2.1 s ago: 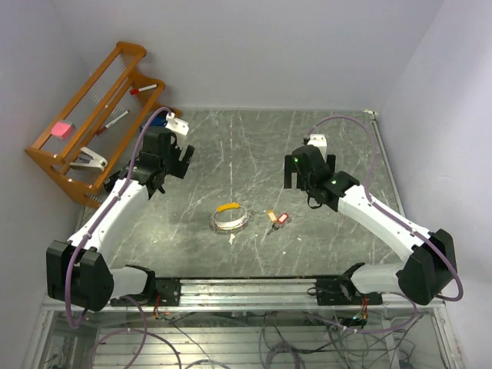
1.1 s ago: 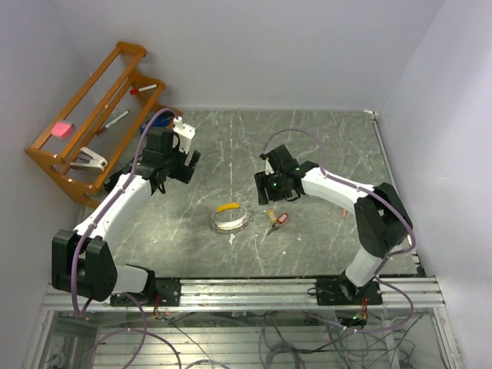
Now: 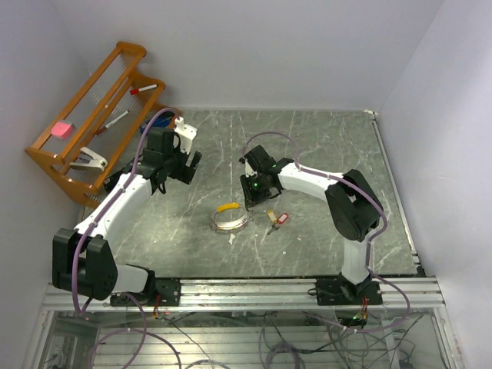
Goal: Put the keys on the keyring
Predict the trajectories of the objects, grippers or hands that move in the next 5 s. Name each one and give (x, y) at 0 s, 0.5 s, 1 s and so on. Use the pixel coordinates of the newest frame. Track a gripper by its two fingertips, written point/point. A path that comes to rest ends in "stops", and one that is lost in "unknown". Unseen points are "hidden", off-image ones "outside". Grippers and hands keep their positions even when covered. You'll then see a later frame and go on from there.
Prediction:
large metal keyring with yellow sleeve: (231, 218) (231, 218) (230, 215) (230, 204) (229, 194) (229, 187) (229, 179) (227, 183) stops
robot's left gripper: (169, 161)/(191, 172) (169, 161)/(191, 172) (181, 160)/(201, 173) (202, 150)/(221, 162) (213, 154)/(229, 166) (225, 158)/(239, 172) (229, 160)/(243, 175) (230, 164)/(242, 179) (231, 168)/(239, 181) (231, 167)/(236, 176) (234, 172)/(237, 178)
robot's right gripper: (246, 207)/(250, 205) (246, 209)/(248, 209) (247, 205)/(248, 204) (238, 181)/(239, 180) (239, 173)/(240, 173) (240, 167)/(241, 166) (236, 163)/(237, 163) (229, 164)/(230, 164) (230, 168)/(230, 167) (234, 168)/(234, 167) (234, 171)/(235, 171)

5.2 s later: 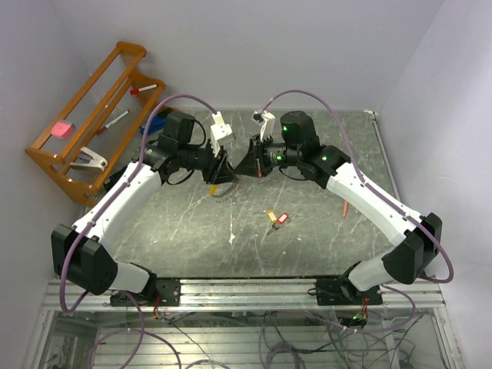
large metal keyring with yellow sleeve: (224, 185) (226, 189) (226, 191) (225, 193) (224, 195) (224, 196) (223, 196) (223, 198) (224, 198) (223, 196) (220, 191)
robot's left gripper: (235, 173)/(237, 179) (236, 177)/(236, 179) (236, 178)/(236, 180) (236, 184)/(236, 184) (235, 185)/(235, 185) (235, 184)/(235, 185) (235, 185)/(235, 186) (236, 187)/(236, 187) (235, 186)/(235, 187) (236, 187)/(236, 187) (229, 179)/(229, 179)
robot's right gripper: (234, 171)/(235, 171) (234, 173)/(235, 173) (234, 175)/(234, 174) (233, 179)/(234, 179) (233, 181)/(234, 180) (233, 181)/(233, 180) (233, 182)/(233, 182) (233, 183)/(233, 183) (233, 187)/(236, 182) (264, 160)/(273, 156) (285, 212)/(293, 212)

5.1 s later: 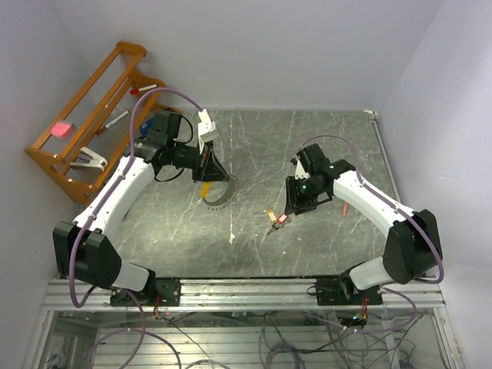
large metal keyring with yellow sleeve: (219, 191) (219, 189) (218, 188) (217, 187) (218, 188) (221, 192) (227, 201) (231, 207) (230, 208) stops
key with red tag: (281, 220) (281, 220) (282, 219) (283, 217) (283, 206) (277, 188) (268, 170) (254, 160) (245, 169) (244, 176) hidden
robot's left gripper: (229, 178)/(229, 178) (228, 175)/(228, 175) (227, 173)/(227, 174) (226, 172)/(226, 172) (225, 171)/(225, 172) (228, 175)/(228, 175) (233, 182)/(233, 182) (239, 190)/(239, 190) stops
robot's right gripper: (286, 213)/(294, 213) (286, 217)/(291, 217) (286, 215)/(290, 215) (287, 216)/(288, 216) (288, 213)/(289, 213) (279, 184)/(280, 184) (271, 165)/(271, 164) (253, 156)/(253, 155) (249, 164)/(249, 163) (245, 176)/(245, 175) (249, 179)/(249, 178)

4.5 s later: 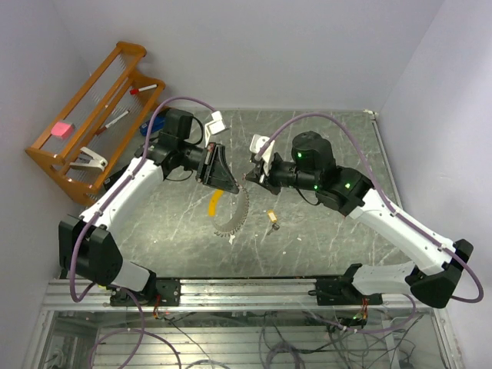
robot's right gripper: (245, 177)/(245, 176) (249, 179)/(250, 178) (247, 185)/(248, 184) (244, 189)/(245, 188) (244, 188)/(244, 187) (242, 186)/(243, 184) (243, 187)/(243, 186) (243, 187)/(243, 186) (242, 185)/(242, 184) stops

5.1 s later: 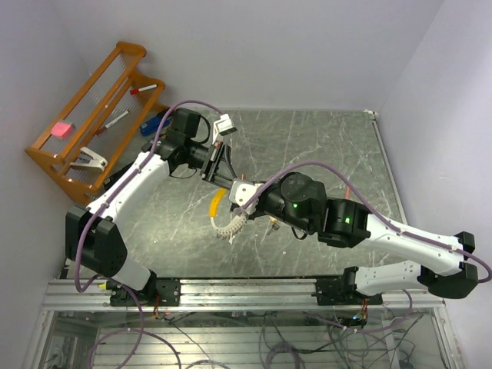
large metal keyring with yellow sleeve: (229, 212) (231, 212) (238, 208) (245, 207) (246, 207) (249, 207) (253, 207) (257, 210) (255, 212) (254, 215) (253, 219)
robot's left gripper: (242, 191)/(242, 191) (244, 192)/(244, 192) (246, 189)/(246, 189) (247, 189)/(247, 189) (247, 190)/(247, 190) (249, 190)/(249, 190) (250, 191)/(250, 191) (252, 195)/(252, 195) (251, 197)/(250, 197) (249, 200)/(249, 200) (248, 204)/(248, 204)
robot's right gripper: (241, 182)/(241, 181) (242, 181)/(243, 180) (246, 175)/(247, 174) (247, 173)/(248, 172) (248, 173)/(248, 172) (249, 173)/(250, 171) (251, 172)/(251, 170) (252, 174)/(252, 173) (250, 177)/(250, 175) (248, 181)/(248, 179) (245, 187)/(245, 186)

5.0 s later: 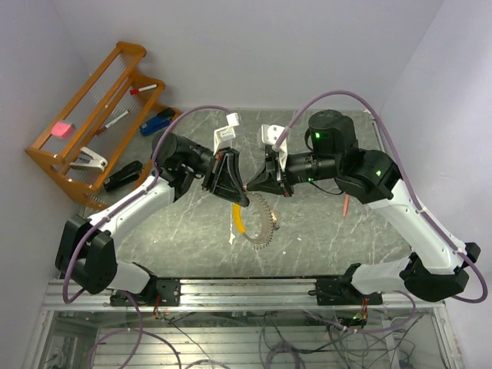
large metal keyring with yellow sleeve: (253, 219) (255, 220) (255, 221) (256, 220) (257, 219) (258, 219) (258, 222) (255, 226) stops
key with red tag: (245, 188) (247, 190) (244, 193) (245, 192) (246, 190) (246, 189) (247, 192) (248, 197) (250, 201) (252, 201) (254, 202)
robot's left gripper: (248, 204)/(248, 204) (250, 206)/(250, 206) (248, 209)/(248, 209) (249, 209)/(249, 209) (249, 208)/(249, 208) (250, 208)/(250, 208) (251, 217)/(251, 217) (252, 216)/(252, 216) (252, 216)/(252, 216) (254, 215)/(254, 215) (256, 215)/(256, 215)
robot's right gripper: (245, 187)/(245, 186) (247, 190)/(247, 189) (245, 192)/(245, 190) (245, 190)/(245, 189) (246, 189)/(246, 188) (246, 187)/(246, 187) (243, 171)/(243, 171) (250, 166)/(250, 164) (258, 179)/(258, 173) (265, 188)/(264, 172) (264, 189)/(263, 176)

